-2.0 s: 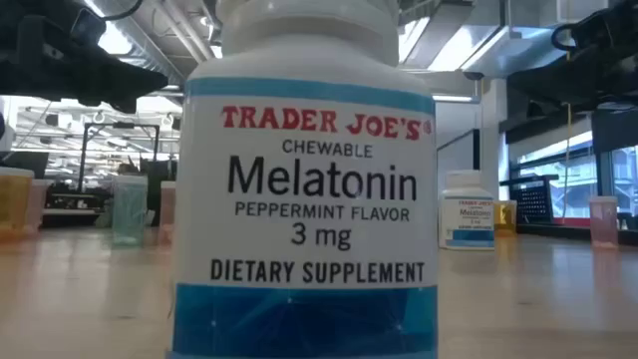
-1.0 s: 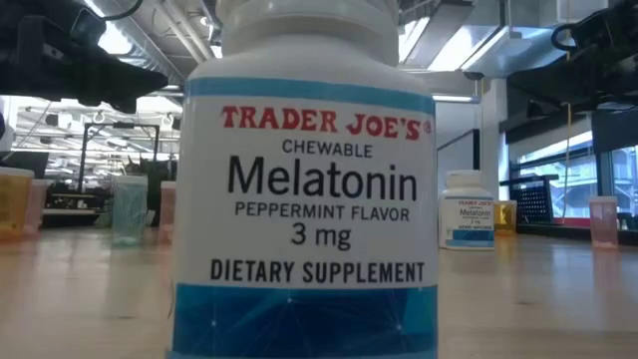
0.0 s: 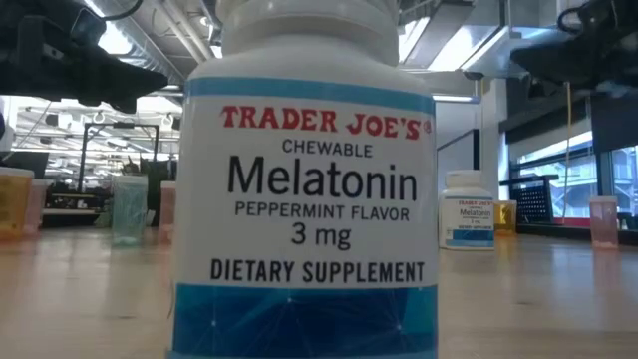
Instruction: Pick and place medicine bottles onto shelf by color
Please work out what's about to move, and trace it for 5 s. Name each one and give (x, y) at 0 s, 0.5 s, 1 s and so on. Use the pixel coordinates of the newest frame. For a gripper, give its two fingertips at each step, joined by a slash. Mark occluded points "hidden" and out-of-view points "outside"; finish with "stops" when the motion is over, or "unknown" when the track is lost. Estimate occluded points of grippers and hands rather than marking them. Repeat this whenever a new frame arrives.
robot's right gripper: (513, 40)/(513, 40) (480, 38)/(480, 38) (472, 45)/(470, 47) (449, 52)/(440, 63) (468, 75)/(444, 90) (465, 114)/(444, 127) (465, 113)/(445, 126) (472, 116)/(449, 127) (476, 111)/(447, 127) (475, 145)/(451, 153) (478, 159)/(454, 165)

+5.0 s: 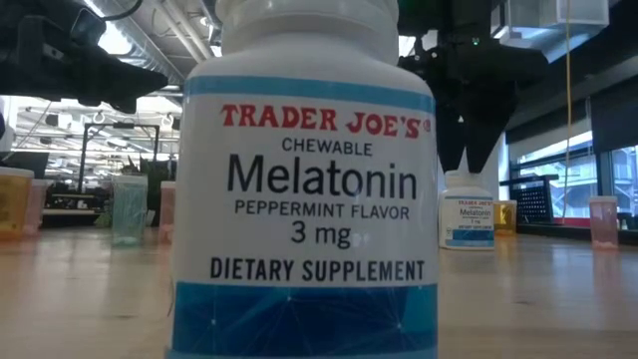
white melatonin bottle: (467, 210) (467, 210) (465, 210) (460, 199) hidden hidden hidden hidden hidden hidden hidden
robot's left gripper: (166, 81)/(164, 79) (166, 81)/(164, 79) (166, 81)/(164, 79) (166, 81)/(164, 79) (166, 81)/(164, 79) (166, 81)/(164, 79) (168, 69)/(167, 68) (170, 67)/(169, 66) (176, 63)/(175, 62) (188, 65)/(187, 63) (188, 65)/(187, 63)
robot's right gripper: (478, 159)/(454, 165) (479, 173)/(455, 177) (472, 176)/(456, 178) (431, 130)/(419, 135) (385, 96)/(381, 99) (391, 130)/(387, 131) (405, 157)/(401, 156) (407, 158)/(403, 158) (412, 164)/(408, 164) stops

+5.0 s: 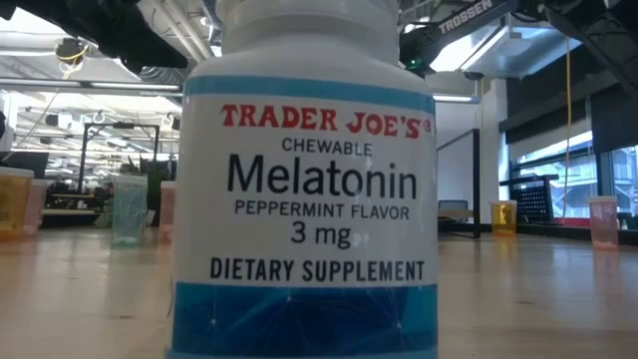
robot's left gripper: (188, 65)/(187, 63) (188, 65)/(187, 64) (187, 64)/(187, 63) (183, 63)/(182, 61) (176, 60)/(175, 59) (185, 42)/(183, 40) (195, 42)/(192, 40) stops
robot's right gripper: (412, 168)/(408, 168) (414, 158)/(410, 157) (415, 114)/(406, 118) (392, 83)/(371, 90) (366, 134)/(349, 137) (348, 153)/(331, 155) (343, 164)/(328, 165) (337, 180)/(323, 179) (337, 180)/(322, 180) (333, 195)/(319, 194) (329, 195)/(322, 194)

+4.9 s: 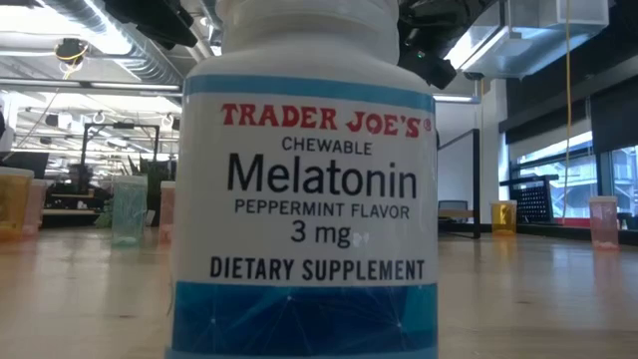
robot's left gripper: (195, 42)/(192, 40) (195, 42)/(192, 40) (195, 42)/(192, 40) (204, 51)/(202, 49) stops
robot's right gripper: (330, 195)/(321, 194) (330, 186)/(323, 186) (315, 134)/(314, 137) (334, 144)/(335, 146) (349, 165)/(354, 167) (363, 170)/(370, 170) (366, 171)/(373, 171) (364, 174)/(371, 174) (362, 179)/(368, 179) stops

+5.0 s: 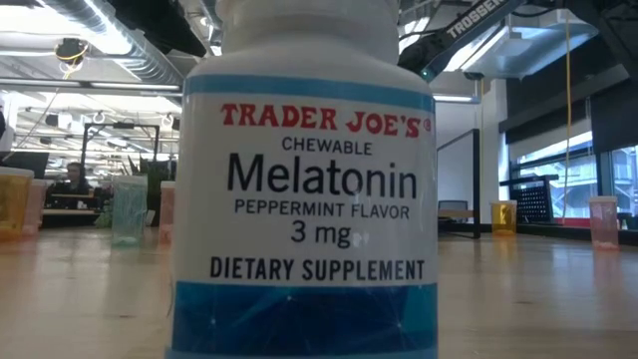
robot's left gripper: (204, 53)/(203, 51) (204, 53)/(203, 51) (205, 53)/(203, 51) (203, 52)/(201, 50) (185, 36)/(182, 33) (184, 52)/(184, 49) (172, 74)/(172, 71) (172, 80)/(174, 77) (165, 89)/(171, 78) (169, 108)/(189, 84) (150, 85)/(168, 57)
robot's right gripper: (362, 180)/(369, 179) (363, 179)/(371, 179) (363, 176)/(373, 175) (337, 138)/(346, 140) (329, 58)/(330, 62) (347, 17)/(343, 29) stops

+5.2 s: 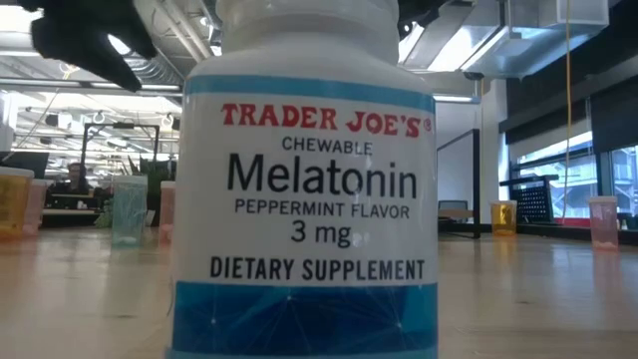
green pill bottle: (129, 210) (129, 210) (129, 210) (129, 210) (129, 210) (129, 210) (129, 210) (129, 210) (118, 210) (80, 221) (42, 232)
robot's left gripper: (140, 88)/(155, 58) (117, 119)/(124, 105) (136, 121)/(154, 112) (149, 132)/(171, 125) (156, 153)/(175, 138) (173, 173)/(192, 162) (167, 181)/(172, 166) (179, 196)/(180, 191) (176, 205)/(176, 205) stops

